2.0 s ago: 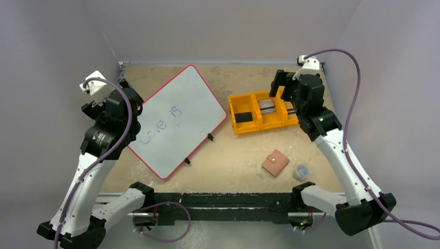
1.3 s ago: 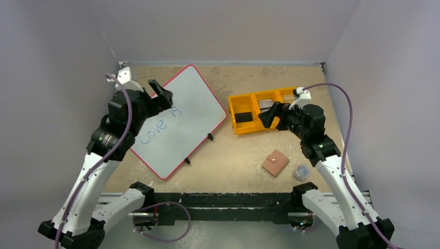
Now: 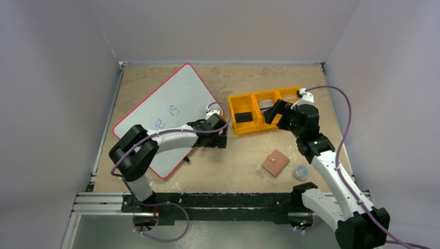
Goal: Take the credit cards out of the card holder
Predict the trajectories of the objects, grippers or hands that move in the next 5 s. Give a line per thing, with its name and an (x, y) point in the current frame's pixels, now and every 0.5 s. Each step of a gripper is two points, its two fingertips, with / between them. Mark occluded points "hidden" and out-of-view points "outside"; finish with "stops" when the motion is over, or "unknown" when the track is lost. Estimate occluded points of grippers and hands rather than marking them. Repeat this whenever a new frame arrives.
pink-framed whiteboard: (171, 121) (150, 117) (132, 117) (125, 118) (118, 117) (108, 117) stops
yellow three-compartment bin: (267, 110) (267, 110) (267, 110) (267, 110) (267, 110) (267, 110) (267, 110) (267, 110) (267, 110) (260, 109) (248, 108)
robot's left gripper: (205, 143)/(222, 144) (187, 127)/(203, 124) (167, 124)/(183, 119) (172, 130)/(189, 125) (151, 133)/(166, 123) (146, 130)/(162, 122) (140, 122)/(155, 116) (147, 119)/(164, 113) (157, 113)/(177, 106) (150, 116)/(170, 107) (151, 120)/(170, 111)
robot's right gripper: (265, 111)/(283, 114) (265, 110)/(283, 114) (267, 108)/(285, 111) (265, 106)/(283, 109) (264, 103)/(282, 107) (263, 103)/(281, 107) (264, 104)/(282, 108) (260, 106)/(278, 109) (249, 105)/(265, 106) (237, 107)/(252, 107) (218, 106)/(234, 104)

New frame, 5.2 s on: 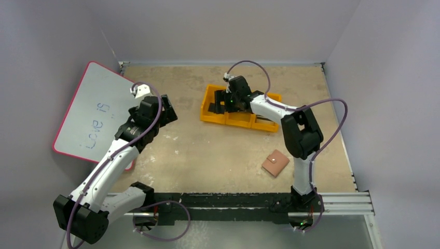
yellow three-compartment bin: (241, 109) (229, 111) (225, 113) stops
brown leather card holder: (276, 163) (276, 163) (276, 163) (276, 163) (276, 163) (276, 163) (276, 163) (276, 163) (275, 163) (251, 159) (237, 156)
robot's left gripper: (150, 120)/(170, 112) (148, 122)/(168, 112) (147, 123)/(167, 113) (160, 123)/(178, 115) (194, 128)/(210, 125) (213, 133)/(230, 134) (209, 126)/(227, 127) (205, 125)/(224, 126) (201, 123)/(220, 125) (197, 120)/(216, 120) (186, 122)/(206, 118)
robot's right gripper: (213, 109)/(228, 107) (201, 117)/(216, 112) (200, 110)/(218, 104) (250, 134)/(269, 142) (261, 133)/(276, 148) (273, 141)/(282, 157) (279, 146)/(285, 159) (280, 149)/(287, 159) (276, 154)/(282, 163) (249, 147)/(259, 152) (241, 137)/(254, 142)

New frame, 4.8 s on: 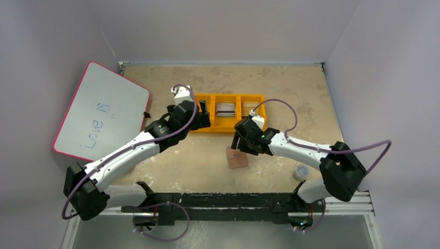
brown leather card holder: (237, 156) (237, 156) (236, 157) (227, 161) (227, 160) (226, 161) (225, 162) (224, 162) (223, 163) (219, 161) (219, 158)
robot's left gripper: (187, 120)/(207, 116) (190, 128)/(208, 124) (206, 142)/(220, 139) (215, 159)/(228, 159) (219, 157)/(226, 158) (218, 158)/(225, 159) (223, 159)/(223, 159) (221, 158)/(221, 158) (207, 158)/(207, 158) (204, 158)/(204, 158) (209, 149)/(209, 149)
robot's right gripper: (233, 145)/(246, 148) (238, 148)/(250, 152) (237, 149)/(243, 151) (233, 156)/(235, 157) (232, 156)/(235, 157) (233, 155)/(234, 156) (229, 155)/(234, 157) (229, 155)/(229, 155) (231, 156)/(231, 156) (230, 148)/(236, 149) (222, 152)/(229, 153)

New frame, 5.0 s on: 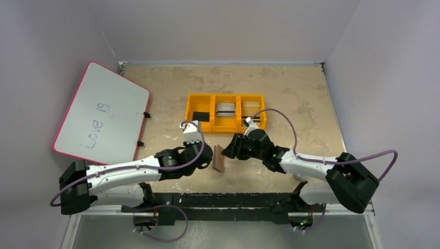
robot's left gripper: (209, 149)/(209, 149) (214, 150)/(214, 150) (215, 148)/(215, 148) (208, 148)/(208, 148) (196, 155)/(196, 155) (190, 156)/(199, 153) (195, 150)/(205, 147) (197, 150)/(207, 149) (187, 147)/(195, 144) (176, 148)/(185, 144) (189, 153)/(202, 151)
robot's right gripper: (222, 152)/(229, 152) (220, 150)/(229, 151) (217, 150)/(227, 150) (226, 151)/(227, 151) (227, 148)/(227, 148) (226, 145)/(226, 145) (235, 157)/(235, 157) (232, 151)/(236, 152) (218, 146)/(222, 146) (209, 150)/(213, 150) (224, 163)/(227, 163)

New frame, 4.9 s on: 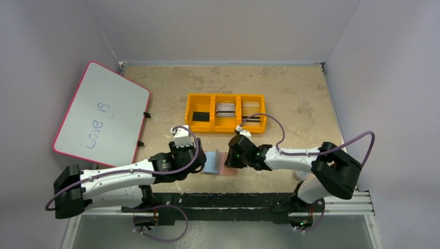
robot's left gripper: (188, 152)/(201, 150) (207, 153)/(214, 152) (226, 156)/(229, 155) (226, 154)/(232, 153) (229, 152)/(237, 151) (222, 148)/(233, 146) (207, 156)/(218, 154) (210, 156)/(218, 155) (198, 152)/(206, 149) (193, 154)/(201, 151) (189, 154)/(196, 150)
robot's right gripper: (225, 164)/(227, 164) (225, 161)/(227, 162) (230, 160)/(232, 161) (240, 155)/(241, 155) (233, 161)/(234, 161) (229, 162)/(230, 162) (226, 160)/(228, 160) (218, 156)/(221, 156) (210, 153)/(215, 153) (206, 155)/(214, 154) (210, 154)/(210, 154)

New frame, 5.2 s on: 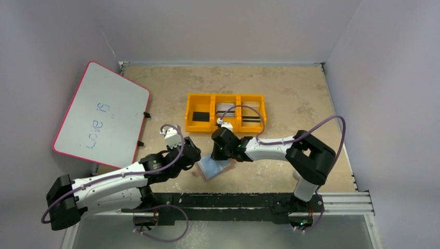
robot's left gripper: (191, 153)/(199, 150) (206, 154)/(213, 151) (201, 157)/(211, 152) (201, 166)/(210, 161) (206, 167)/(214, 161) (215, 159)/(216, 158) (220, 156)/(221, 156) (229, 152)/(233, 152) (223, 144)/(228, 143) (202, 149)/(209, 146) (202, 157)/(209, 155)
robot's right gripper: (211, 156)/(211, 156) (215, 159)/(215, 159) (214, 156)/(214, 156) (215, 158)/(215, 158) (215, 158)/(215, 158) (215, 150)/(218, 152) (230, 154)/(235, 156) (239, 155)/(241, 156) (230, 161)/(232, 162) (217, 152)/(219, 152) (215, 157)/(218, 157)

